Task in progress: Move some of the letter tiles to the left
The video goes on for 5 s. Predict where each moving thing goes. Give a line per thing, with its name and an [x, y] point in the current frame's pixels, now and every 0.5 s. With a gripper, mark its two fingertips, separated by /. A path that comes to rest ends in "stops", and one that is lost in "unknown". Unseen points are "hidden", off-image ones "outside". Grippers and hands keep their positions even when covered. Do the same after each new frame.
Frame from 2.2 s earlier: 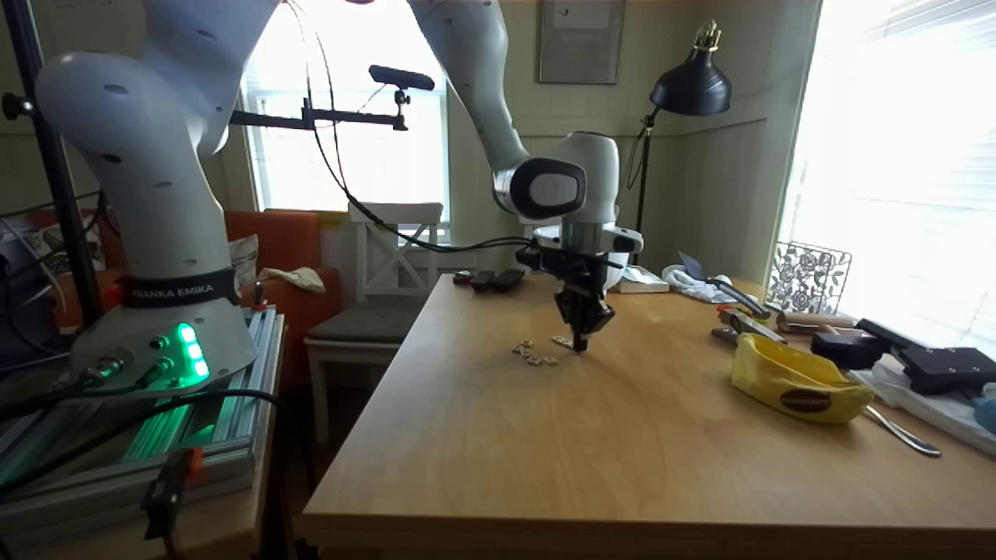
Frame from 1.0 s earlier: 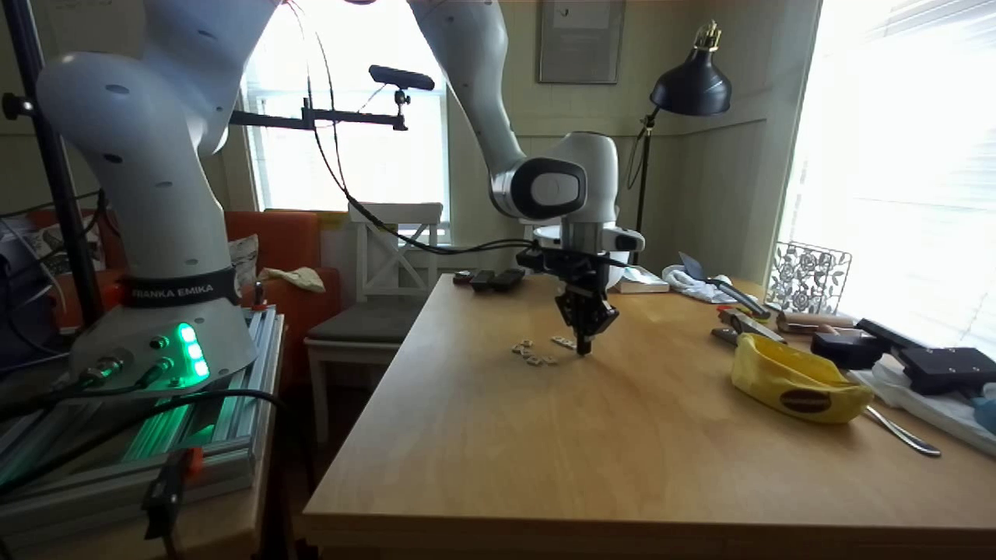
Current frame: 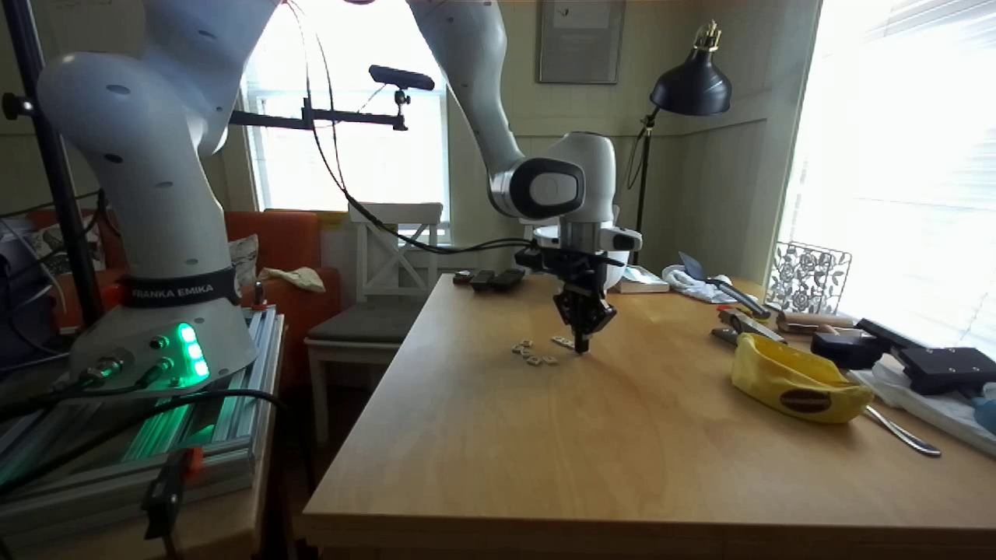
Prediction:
gripper: [582, 350]/[582, 350] [582, 350]/[581, 350] [579, 349]/[579, 349] [579, 349]/[578, 349] [580, 349]/[579, 349] [581, 348]/[581, 348] [581, 343]/[581, 343] [584, 335]/[573, 330] [583, 323]/[555, 312] [577, 313]/[546, 301] [572, 306]/[541, 294]

